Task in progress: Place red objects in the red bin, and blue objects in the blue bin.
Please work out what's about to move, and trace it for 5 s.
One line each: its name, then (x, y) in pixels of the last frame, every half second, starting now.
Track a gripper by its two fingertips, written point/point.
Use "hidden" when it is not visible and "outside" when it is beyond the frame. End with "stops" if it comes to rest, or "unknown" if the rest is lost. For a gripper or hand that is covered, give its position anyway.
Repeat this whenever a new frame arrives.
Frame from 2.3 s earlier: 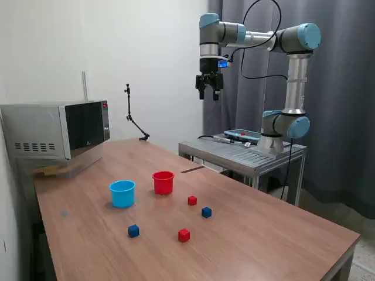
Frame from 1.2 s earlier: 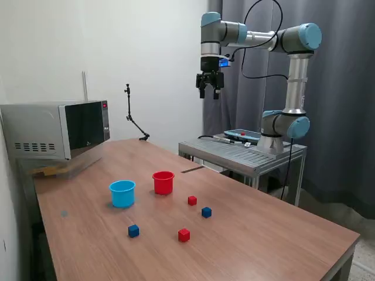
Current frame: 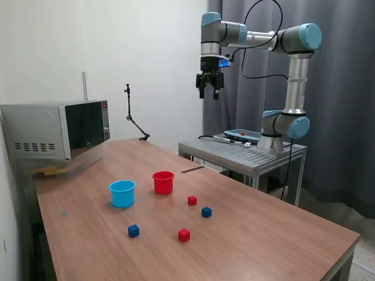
gripper: (203, 98)/(216, 99) (203, 98)/(216, 99) (202, 98)/(215, 99) (202, 98)/(215, 99) (202, 98)/(215, 99) (202, 100)/(215, 101) (201, 103)/(214, 104) (198, 129)/(211, 130) (207, 151)/(220, 156) (210, 175)/(224, 181) (202, 183)/(216, 190)

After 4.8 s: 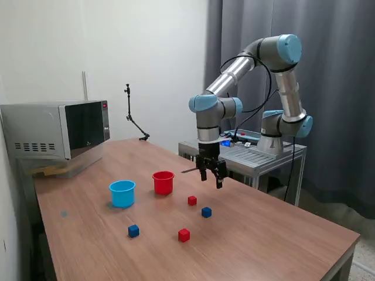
red cube: (192, 201) (192, 201) (192, 201) (192, 201) (192, 201) (192, 201) (192, 201) (192, 201) (192, 200) (181, 182) (171, 168)
gripper: (205, 181)/(219, 188) (197, 182)/(209, 189) (195, 186)/(206, 194) (195, 191)/(206, 200) (191, 194)/(202, 202) (189, 194)/(199, 203) (189, 194)/(199, 203) (192, 199)/(195, 202) (194, 201)/(194, 201) (182, 182)/(182, 182) (170, 166)/(170, 166)

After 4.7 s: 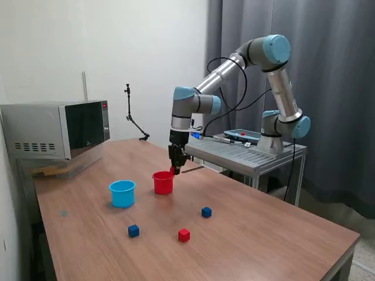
red cube: (174, 171) (169, 166) (168, 165) (167, 164) hidden hidden hidden hidden hidden hidden hidden
gripper: (175, 172)/(175, 172) (169, 166)/(169, 166) (170, 166)/(170, 166) (168, 165)/(168, 165) (169, 166)/(169, 166) (167, 160)/(174, 167) (175, 174)/(187, 183) (187, 195)/(202, 206) (189, 205)/(210, 214) (179, 211)/(200, 221) (181, 225)/(203, 234)

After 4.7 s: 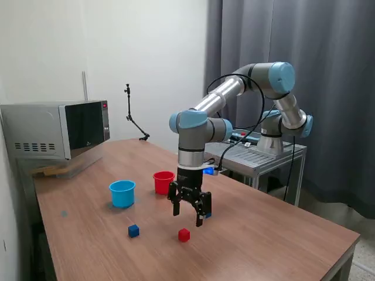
gripper: (178, 215)/(199, 225) (183, 228)/(204, 238) (179, 226)/(198, 237) (174, 224)/(193, 235) (175, 224)/(194, 235) (177, 224)/(196, 236) (181, 227)/(201, 238) (181, 227)/(202, 238) (178, 228)/(199, 239) stops

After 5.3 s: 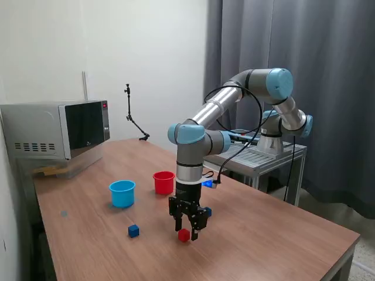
red cube: (184, 235) (183, 228) (180, 214) (176, 193) (172, 171) (170, 160) (171, 164) (170, 167) (168, 167) (166, 167) hidden
gripper: (184, 233)/(191, 237) (188, 236)/(188, 236) (180, 202)/(180, 202) (184, 170)/(184, 170) (174, 160)/(174, 160) (171, 162)/(171, 162) (172, 165)/(172, 165) (171, 167)/(171, 167) (168, 168)/(168, 168) (167, 169)/(167, 169) (165, 163)/(171, 170)

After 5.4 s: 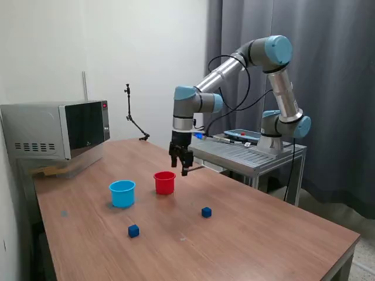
gripper: (176, 168)/(186, 176) (217, 189)/(236, 196) (221, 201)/(242, 209) (208, 199)/(227, 207) (200, 200)/(218, 209) (202, 206)/(220, 214) stops

